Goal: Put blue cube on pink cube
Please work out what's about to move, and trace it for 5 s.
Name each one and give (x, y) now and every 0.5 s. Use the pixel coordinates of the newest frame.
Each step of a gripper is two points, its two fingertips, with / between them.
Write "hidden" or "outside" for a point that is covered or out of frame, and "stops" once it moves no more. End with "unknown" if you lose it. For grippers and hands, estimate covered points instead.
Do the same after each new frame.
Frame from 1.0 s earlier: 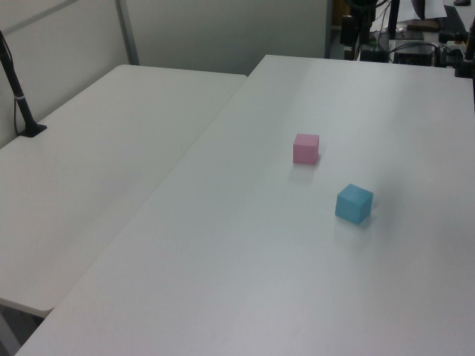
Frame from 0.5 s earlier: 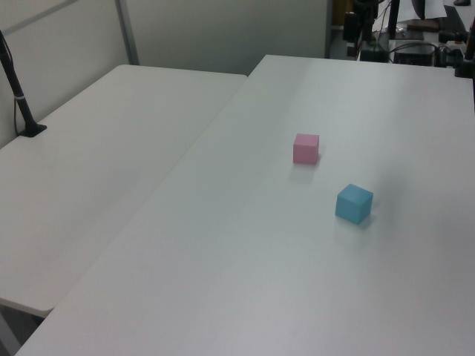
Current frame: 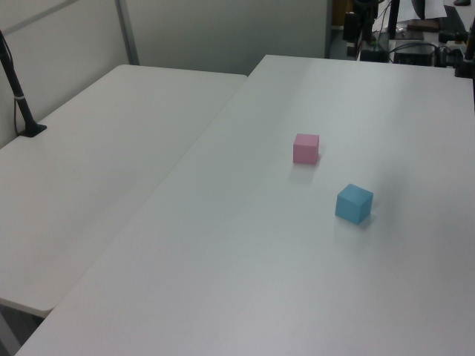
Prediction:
blue cube: (354, 204) (354, 204) (354, 204) (354, 204) (354, 204) (354, 204) (354, 204) (354, 204) (354, 204) (350, 196) (345, 150)
gripper: (365, 42)/(352, 57) (365, 42)/(352, 57) (362, 46)/(350, 61) (358, 80)/(347, 98) (359, 97)/(343, 116) (356, 132)/(338, 150) (362, 162)/(346, 182) (362, 182)/(348, 203) (357, 199)/(346, 215) (355, 200)/(346, 213) (346, 140)/(339, 151)

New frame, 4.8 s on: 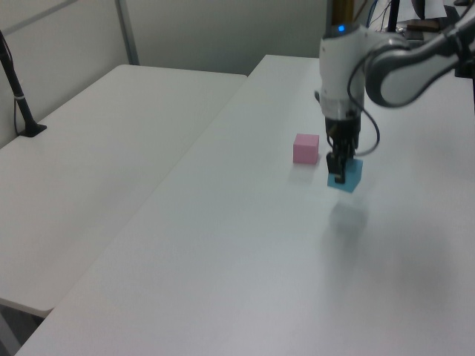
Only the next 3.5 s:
blue cube: (345, 174) (343, 119) (320, 107) (308, 121) (304, 129) stops
gripper: (348, 174)/(341, 187) (346, 116)/(340, 126) (322, 105)/(316, 114) (309, 121)/(303, 131) (307, 127)/(301, 137) (311, 125)/(301, 141) (314, 91)/(303, 106) (347, 63)/(336, 77)

